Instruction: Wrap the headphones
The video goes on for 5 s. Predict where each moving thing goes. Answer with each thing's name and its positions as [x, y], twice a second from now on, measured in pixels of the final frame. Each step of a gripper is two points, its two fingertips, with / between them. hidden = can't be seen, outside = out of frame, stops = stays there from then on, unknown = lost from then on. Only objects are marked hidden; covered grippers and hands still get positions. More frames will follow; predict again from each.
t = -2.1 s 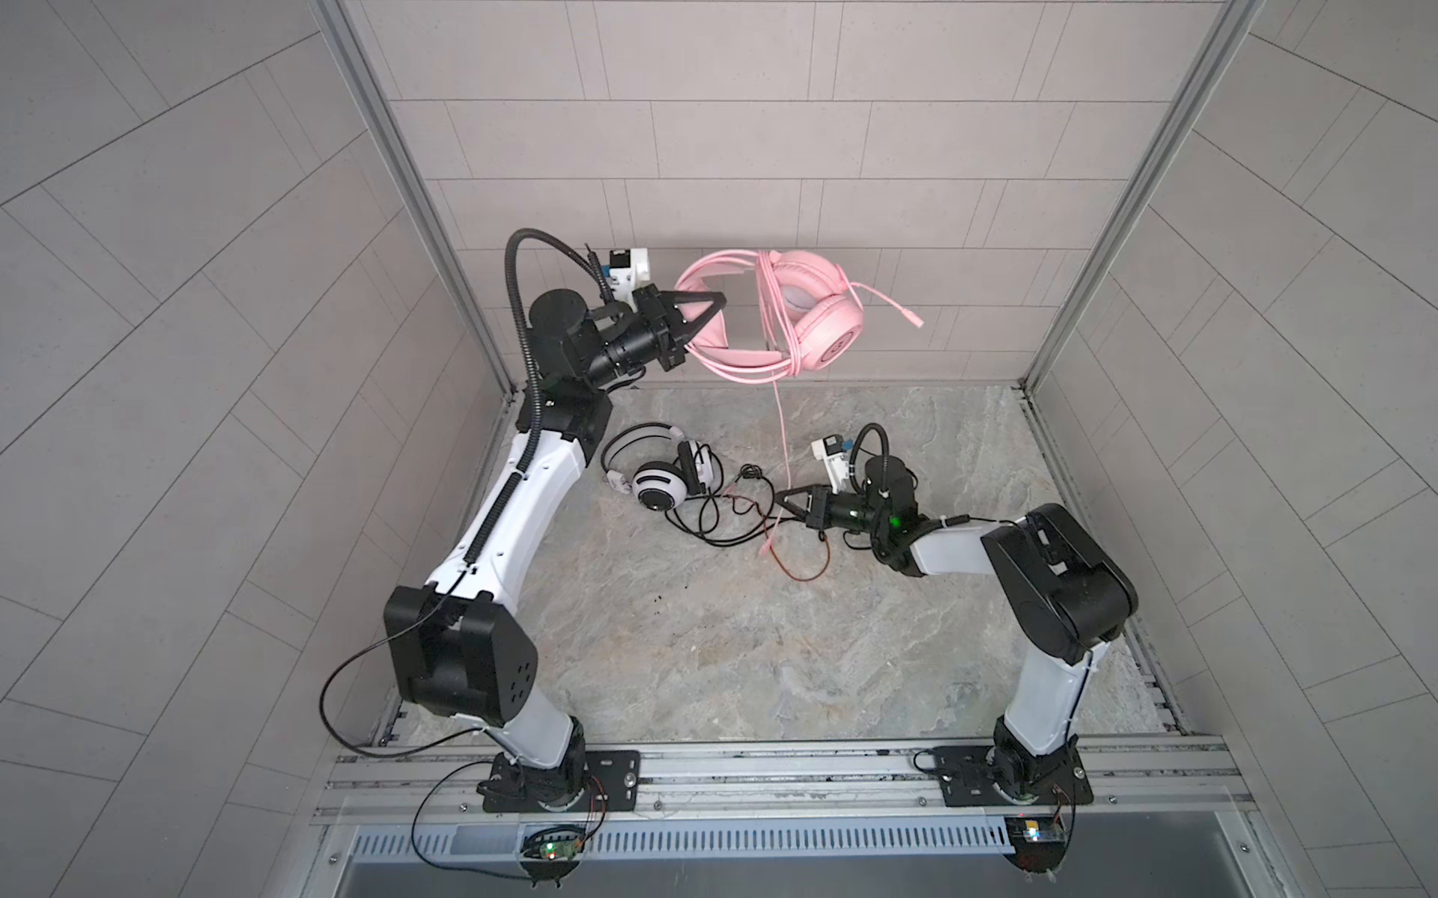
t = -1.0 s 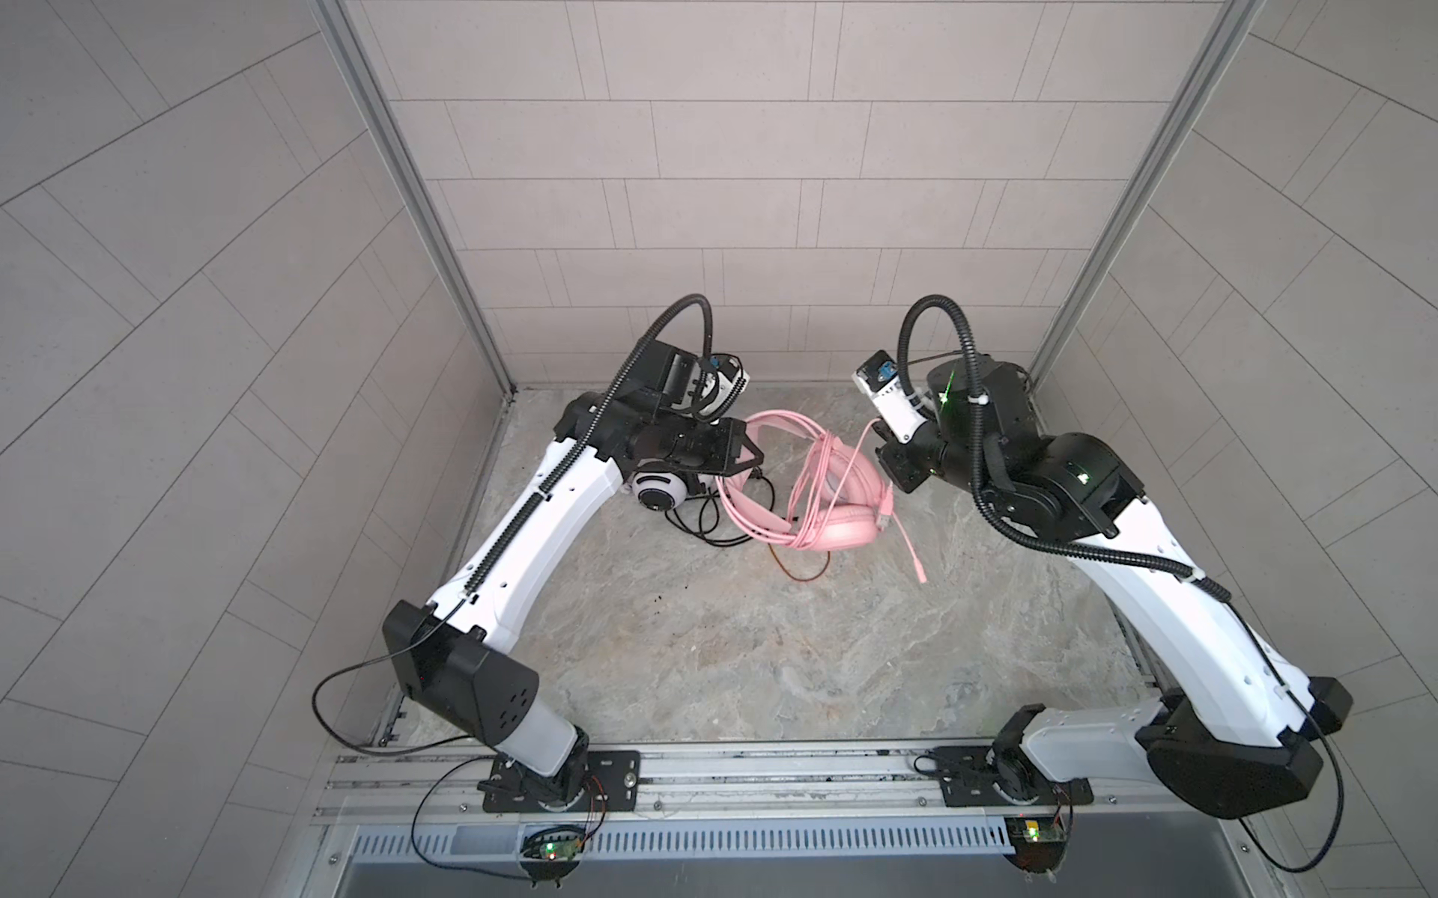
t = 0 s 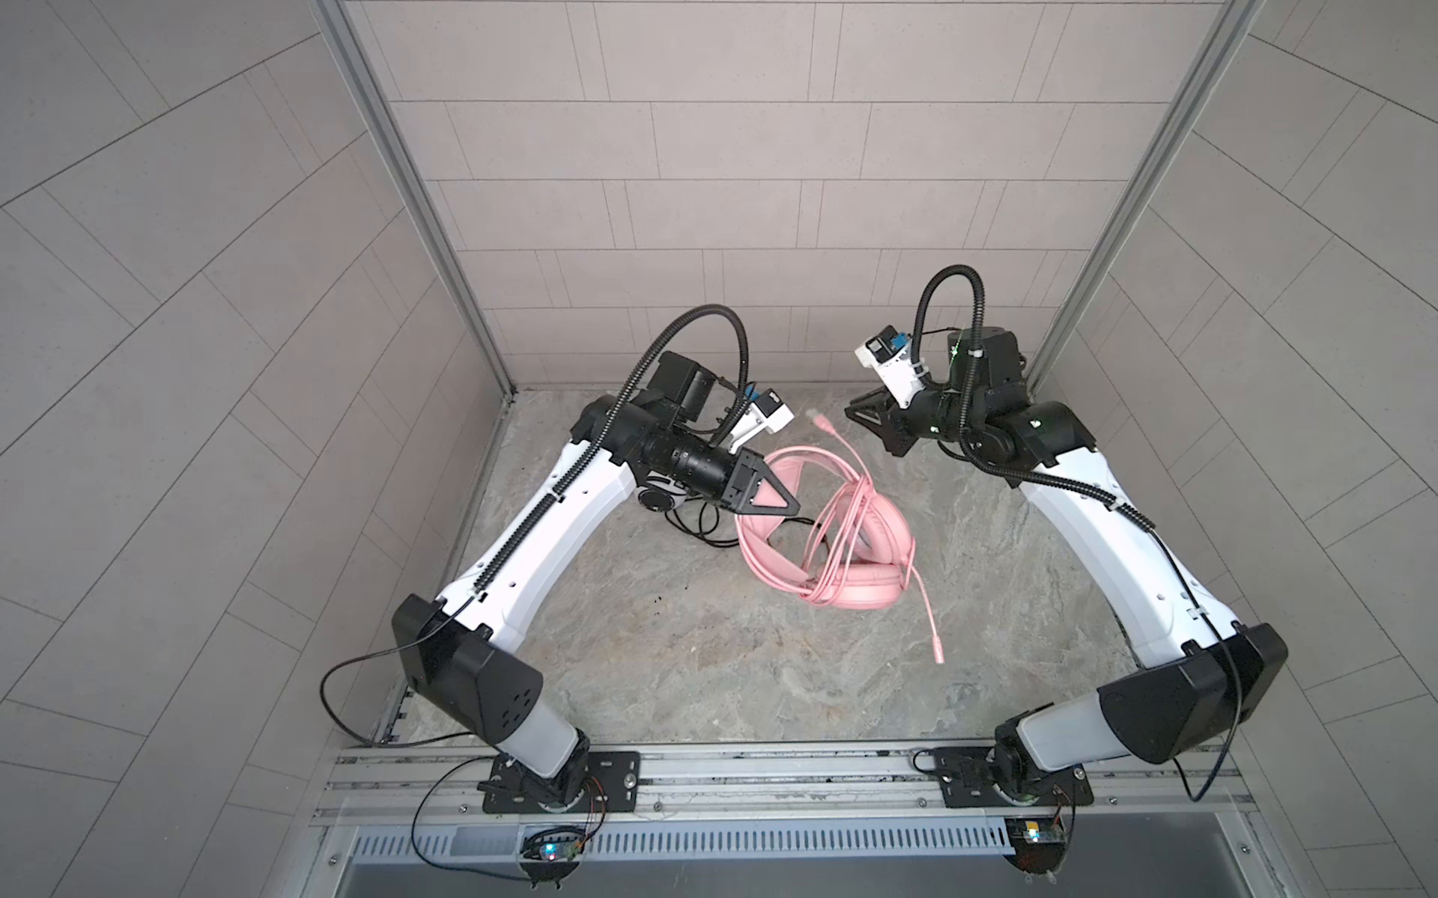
pink headphones: [829, 530] [849, 510] [849, 493] [841, 498] [836, 504] [834, 507] [834, 507] [838, 505] [894, 487] [939, 466] [939, 471]
left gripper: [800, 507]/[793, 514] [820, 483]/[813, 489] [817, 470]/[812, 476] [812, 477]/[807, 484] [809, 484]/[804, 490] [807, 487]/[803, 494] [809, 486]/[804, 494] [813, 480]/[798, 494] [757, 492]/[746, 512] [694, 506]/[688, 531] [664, 494]/[665, 521]
right gripper: [845, 406]/[849, 418] [856, 438]/[863, 447] [885, 395]/[891, 405] [857, 418]/[870, 431] [830, 454]/[847, 471] [827, 468]/[845, 485] [825, 471]/[841, 484] [843, 471]/[849, 478] [901, 456]/[908, 462] [952, 440]/[961, 444] [952, 434]/[968, 437]

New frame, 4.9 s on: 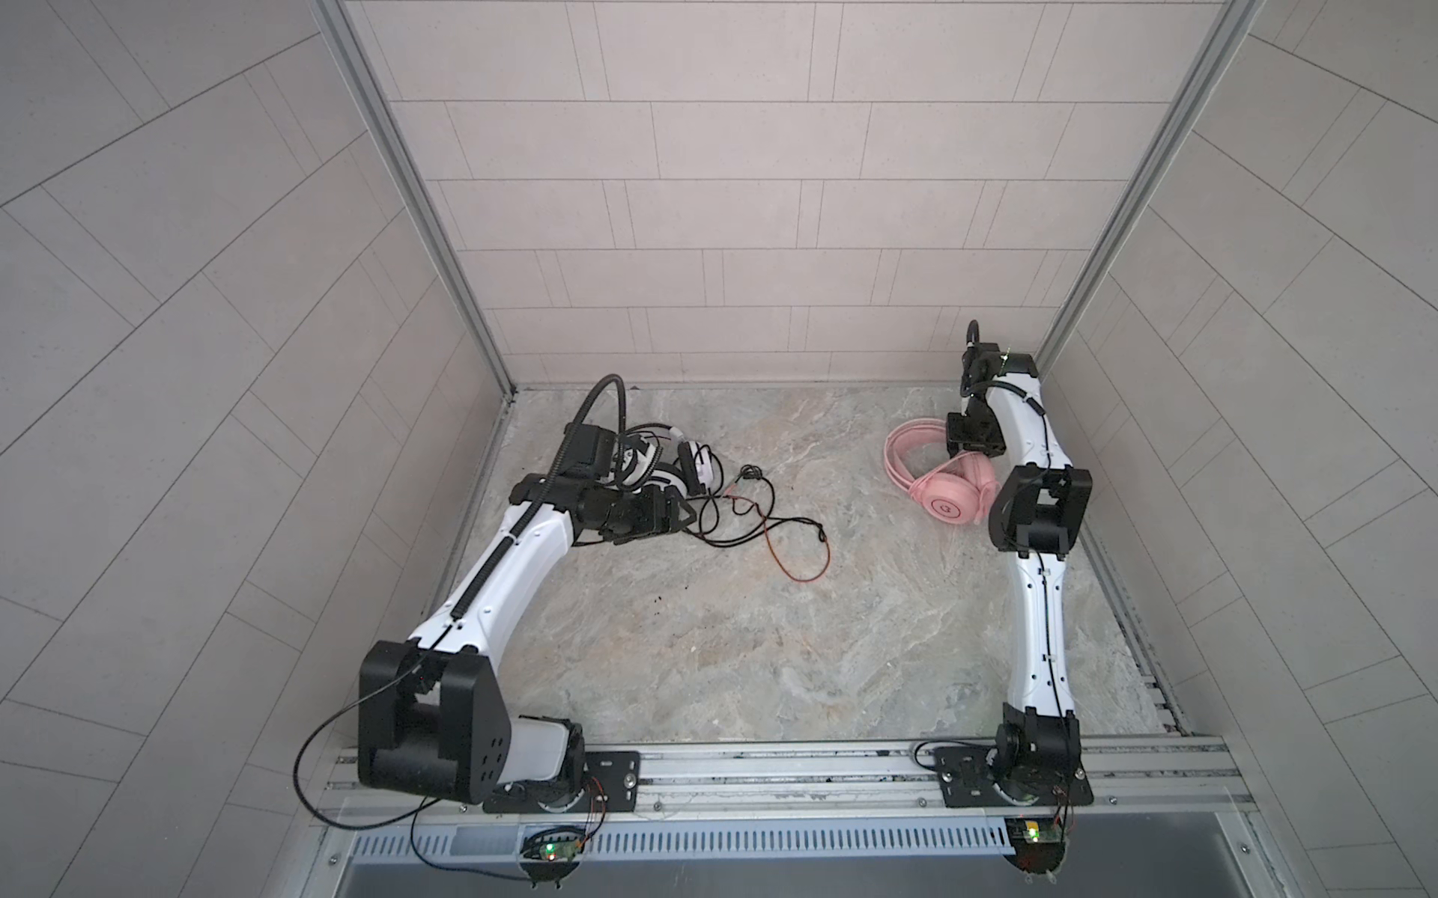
white and black headphones: [663, 469] [663, 469] [663, 469] [663, 469] [674, 472] [704, 496] [745, 533] [763, 550] stops
left gripper: [683, 501]/[681, 528] [589, 469]/[604, 496] [571, 415]/[591, 442] [620, 420]/[634, 442] [625, 444]/[632, 466] [648, 468]/[651, 491] [684, 491]/[684, 515] [704, 510]/[699, 534] [712, 525]/[704, 549] [715, 538]/[705, 560] [699, 546]/[693, 555]
right gripper: [950, 447]/[966, 449] [959, 384]/[977, 391] [874, 453]/[885, 476] [867, 519]/[885, 541] [866, 535]/[885, 557] [851, 544]/[868, 565] [827, 548]/[840, 567] [818, 552]/[829, 570] [818, 555]/[829, 572] [814, 554]/[826, 572] [799, 541]/[811, 558]

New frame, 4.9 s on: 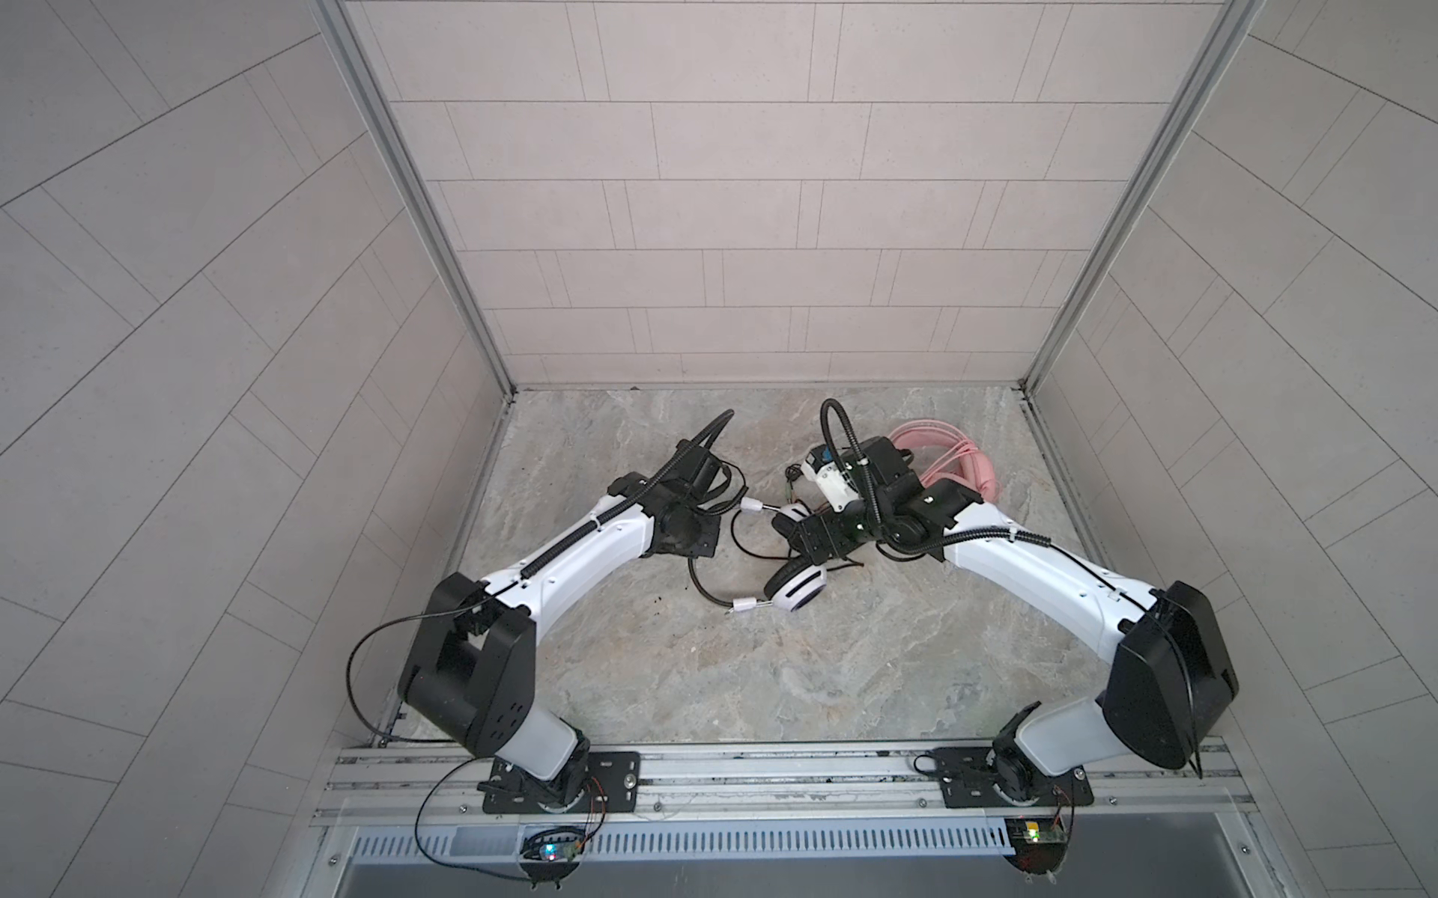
white and black headphones: [762, 555] [766, 570] [757, 557] [748, 543] [739, 530] [738, 515] [737, 501] [731, 496] [706, 483] [694, 463] [683, 443]
left gripper: [699, 546]/[692, 555] [701, 546]/[694, 555] [690, 540]/[682, 549] [679, 534]/[670, 543] [667, 528]/[658, 537] [670, 506]/[661, 515] [672, 487]/[663, 496] [667, 487]/[659, 496] [647, 485]/[640, 494] [634, 475]/[628, 484] [621, 464]/[616, 473]
right gripper: [798, 541]/[811, 559] [802, 543]/[811, 555] [810, 528]/[817, 538] [817, 513]/[823, 522] [825, 498]/[829, 505] [800, 538]/[804, 545] [771, 570]/[775, 577] [765, 530]/[767, 537] [781, 518]/[783, 525] [797, 540]/[801, 547] [814, 562]/[820, 568]

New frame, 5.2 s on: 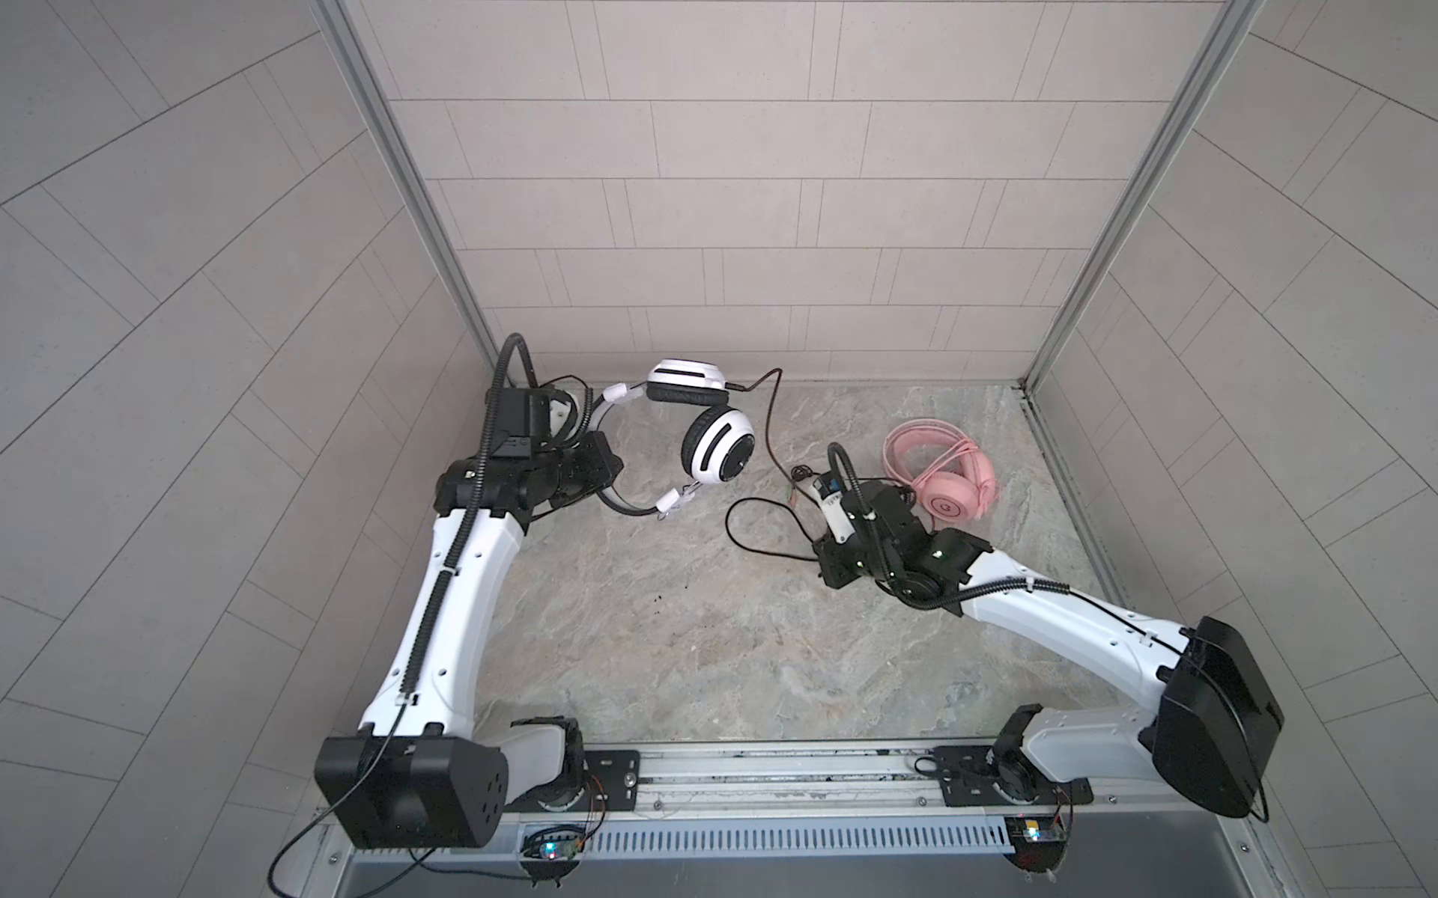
white and black headphones: [679, 436] [708, 448] [737, 460] [762, 537] [771, 555] [782, 554] [793, 553] [804, 552] [807, 522] [801, 483] [764, 408]
left gripper: [616, 460]/[611, 469] [644, 458]/[637, 467] [672, 456]/[663, 465] [690, 510]/[681, 516] [701, 519]/[692, 525] [713, 519]/[704, 525] [725, 519]/[716, 525] [737, 519]/[728, 525] [756, 490]/[748, 498] [762, 457]/[755, 466] [719, 406]/[712, 415]
right gripper: [820, 570]/[827, 577] [819, 557]/[826, 563] [818, 543]/[825, 550] [856, 476]/[863, 483] [843, 471]/[849, 478] [839, 465]/[846, 471] [835, 458]/[842, 463] [831, 451]/[838, 456] [801, 462]/[807, 468] [774, 476]/[779, 482] [759, 496]/[764, 503]

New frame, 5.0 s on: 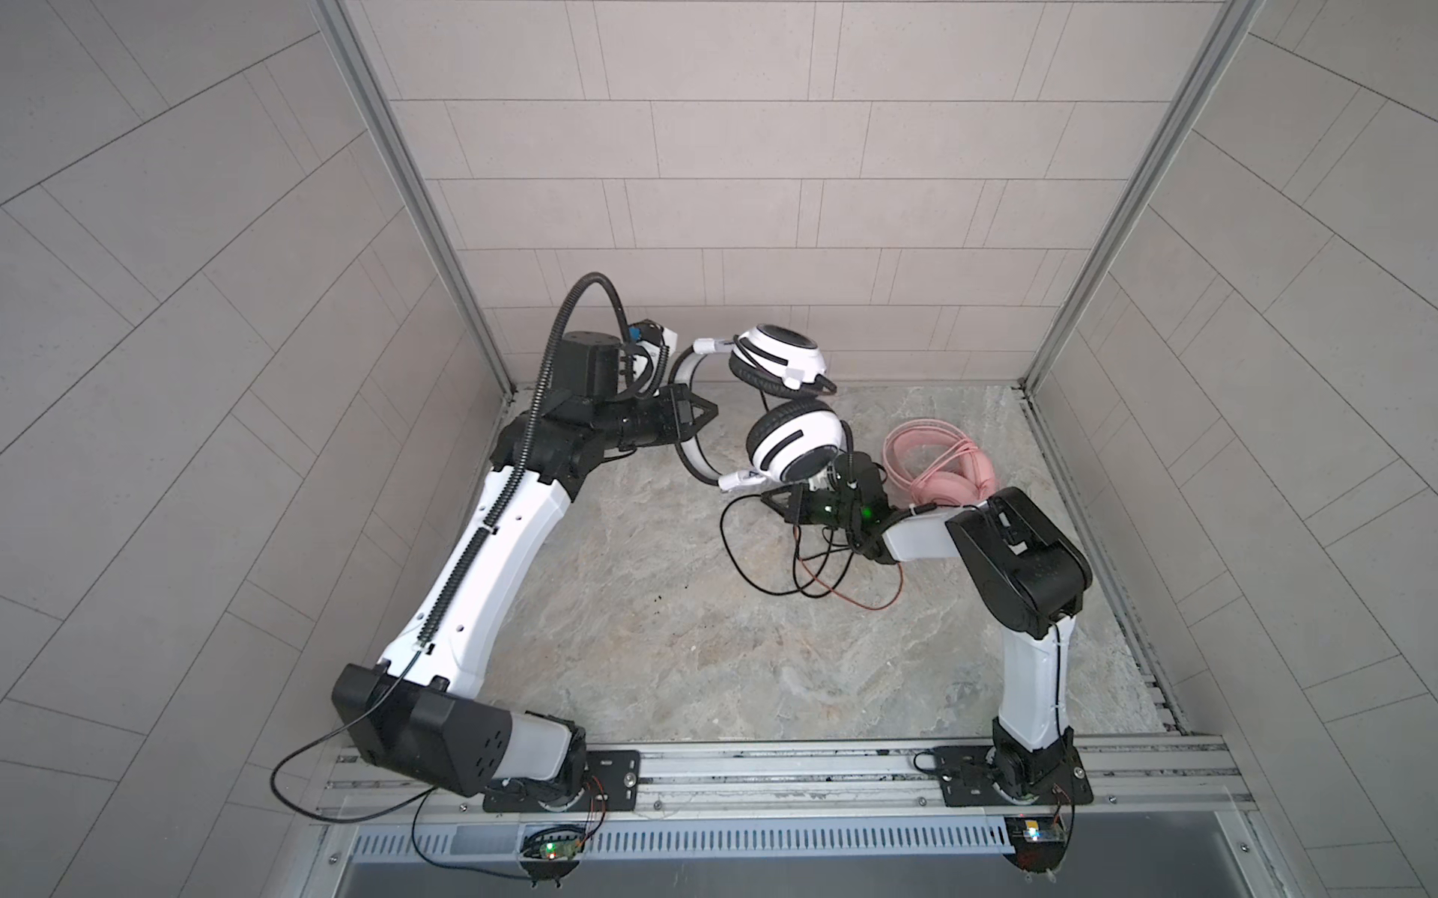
white and black headphones: [764, 409] [708, 343] [741, 418] [775, 492] [791, 534] [793, 545] [771, 507] [748, 469] [737, 425] [726, 381] [698, 319]
left gripper: [719, 406]/[712, 415] [656, 379]/[652, 388] [683, 436]/[676, 445] [709, 492]/[701, 501] [722, 519]/[713, 528] [747, 502]/[740, 511] [732, 474]/[726, 483] [712, 451]/[705, 460] [704, 418]/[697, 427] [695, 384]/[688, 393] [667, 341]/[660, 350]
right gripper: [759, 496]/[764, 503] [764, 557]/[768, 563] [795, 509]/[799, 516] [825, 461]/[830, 468] [808, 457]/[812, 463] [816, 485]/[821, 492] [823, 489]/[828, 497] [822, 496]/[827, 503] [801, 514]/[804, 521] [779, 532]/[782, 539] [778, 557]/[780, 563]

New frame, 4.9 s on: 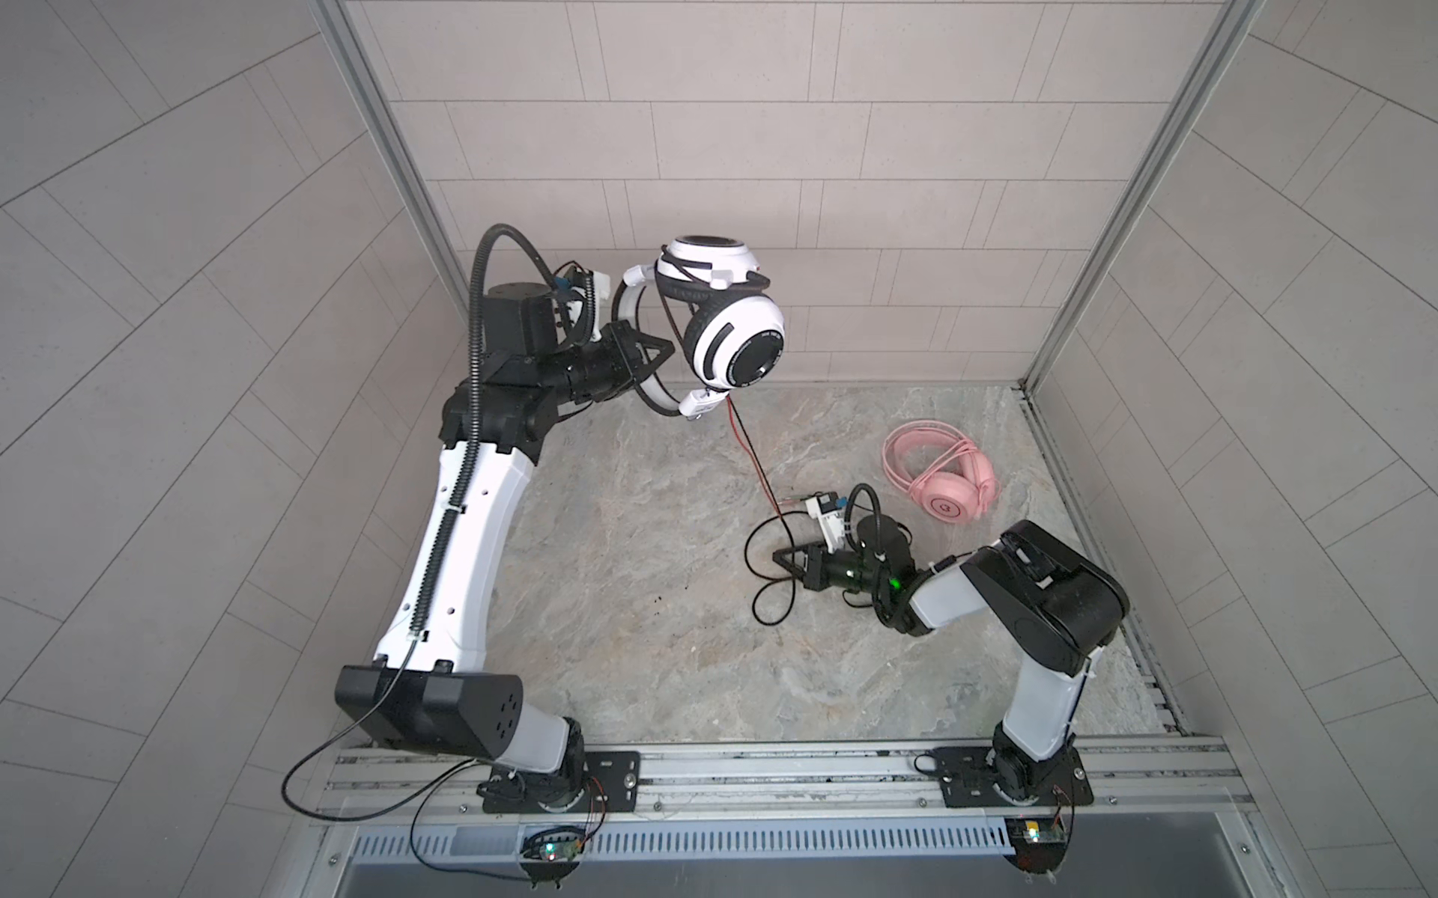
white and black headphones: [703, 323] [676, 302] [695, 353] [746, 451] [789, 535] [803, 560] [820, 532] [815, 476] [783, 414] [771, 391] [771, 393]
left gripper: [676, 343]/[670, 352] [628, 332]/[623, 341] [639, 373]/[634, 382] [690, 448]/[682, 456] [732, 511]/[723, 520] [740, 529]/[731, 537] [780, 480]/[773, 488] [788, 436]/[782, 445] [761, 404]/[756, 413] [750, 393]/[746, 402] [750, 395]/[746, 404]
right gripper: [773, 552]/[775, 559] [797, 575]/[801, 581] [837, 537]/[841, 543] [887, 458]/[892, 465] [920, 404]/[924, 410] [877, 446]/[882, 452] [839, 492]/[843, 499] [816, 519]/[821, 526] [814, 530]/[819, 538] [768, 552]/[773, 559] [721, 555]/[728, 561]

